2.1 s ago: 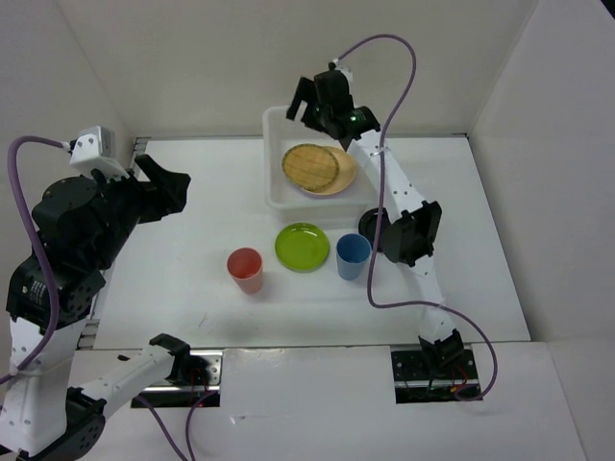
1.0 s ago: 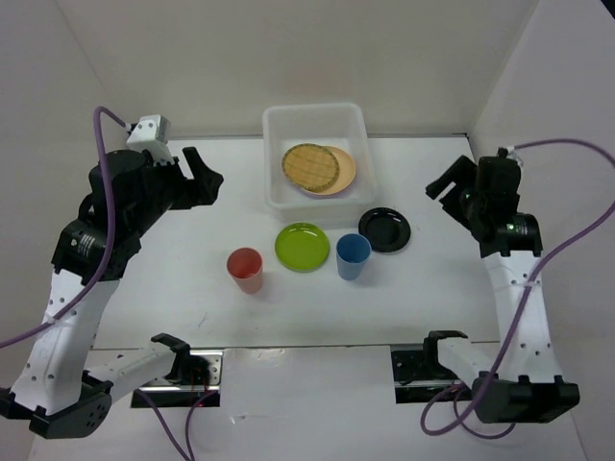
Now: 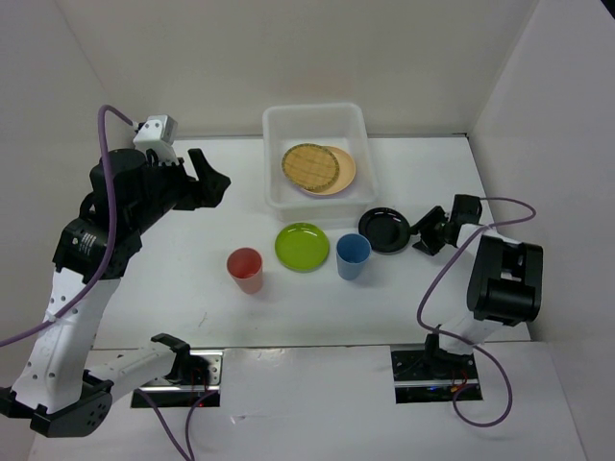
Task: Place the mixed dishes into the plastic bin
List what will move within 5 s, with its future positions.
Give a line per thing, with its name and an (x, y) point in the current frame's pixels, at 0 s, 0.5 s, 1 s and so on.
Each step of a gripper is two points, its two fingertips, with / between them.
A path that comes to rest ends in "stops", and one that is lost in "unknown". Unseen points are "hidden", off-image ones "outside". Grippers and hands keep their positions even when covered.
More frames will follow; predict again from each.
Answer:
black plate: (384, 230) (384, 229) (385, 224) (401, 202) (378, 168) (321, 168) (312, 163) stops
robot's left gripper: (198, 179)/(228, 179) (198, 179)/(228, 179) (197, 179)/(228, 179) (197, 179)/(228, 179) (197, 179)/(228, 179) (192, 181)/(223, 181) (189, 182)/(221, 181) (189, 183)/(221, 183) (188, 185)/(220, 184) (207, 200)/(236, 201) (220, 248)/(239, 247)
robot's right gripper: (405, 232)/(413, 244) (402, 234)/(405, 238) (404, 236)/(404, 236) (431, 213)/(431, 213) (395, 174)/(395, 174) (342, 171)/(342, 171) (332, 167)/(332, 167) (326, 162)/(333, 166) (321, 153)/(337, 162) (350, 152)/(370, 161) (366, 205)/(387, 213)

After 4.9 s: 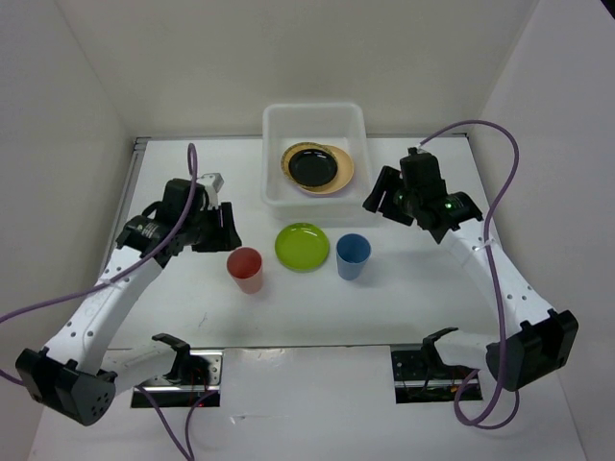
red cup: (245, 270) (245, 270) (245, 258) (246, 226) (272, 175) (286, 169) (291, 184) (285, 186) stops
blue cup: (353, 256) (353, 256) (353, 256) (353, 256) (353, 256) (353, 256) (353, 256) (353, 256) (353, 256) (352, 256) (349, 241)
robot's left gripper: (221, 243)/(240, 242) (224, 253)/(240, 252) (230, 262)/(233, 262) (228, 241)/(228, 241) (257, 159)/(257, 159) (272, 168)/(272, 168) (276, 184)/(276, 184) (266, 190)/(280, 193) (264, 181)/(284, 186) (267, 154)/(289, 158) (245, 119)/(272, 122)
robot's right gripper: (365, 204)/(386, 212) (368, 207)/(390, 214) (371, 201)/(392, 208) (372, 189)/(394, 195) (377, 186)/(399, 193) (380, 187)/(401, 194) (379, 190)/(400, 196) (376, 219)/(398, 223) (356, 241)/(378, 241) (364, 246)/(370, 246) (369, 245)/(369, 245)

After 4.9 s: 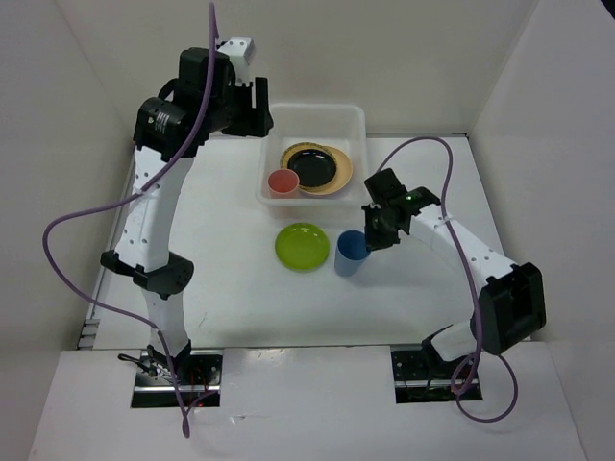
blue cup: (352, 253) (336, 196) (335, 177) (341, 180) (346, 184) (349, 185) stops
robot's left gripper: (245, 120)/(272, 123) (244, 123)/(272, 126) (229, 121)/(260, 124) (229, 126)/(261, 130) (230, 128)/(262, 132) (226, 131)/(261, 135) (226, 218)/(245, 221) (243, 245)/(261, 246) (242, 243)/(261, 243) stops
robot's right gripper: (369, 248)/(369, 248) (356, 185)/(356, 185) (355, 173)/(355, 173) (359, 180)/(359, 180) (361, 183)/(363, 183) (352, 173)/(375, 175) (355, 208)/(379, 213) (323, 251)/(341, 260) (304, 260)/(316, 273) (301, 259)/(305, 268) (306, 265)/(306, 265)

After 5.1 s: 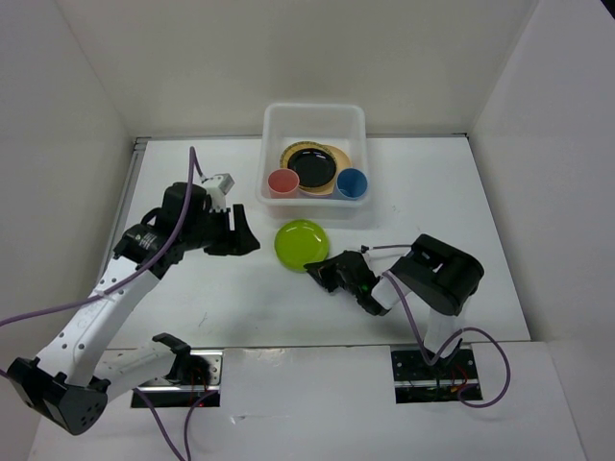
green plate: (302, 245) (278, 266) (306, 165) (314, 132) (313, 125) (313, 138) (311, 149) (310, 156) (313, 163) stops
robot's left gripper: (238, 244)/(258, 244) (237, 244)/(258, 245) (231, 221)/(254, 223) (228, 218)/(252, 220) (227, 221)/(252, 223) (227, 222)/(252, 223) (226, 223)/(251, 224) (223, 224)/(249, 226) (223, 224)/(249, 226) (223, 224)/(249, 226) (217, 218)/(247, 222)
robot's right gripper: (307, 266)/(307, 266) (295, 282)/(295, 282) (323, 181)/(323, 181) (331, 145)/(331, 145) (329, 127)/(329, 127) (333, 149)/(333, 149) (329, 157)/(329, 157) (327, 165)/(327, 165) (322, 164)/(335, 165) (322, 147)/(345, 149) (344, 114)/(385, 121)

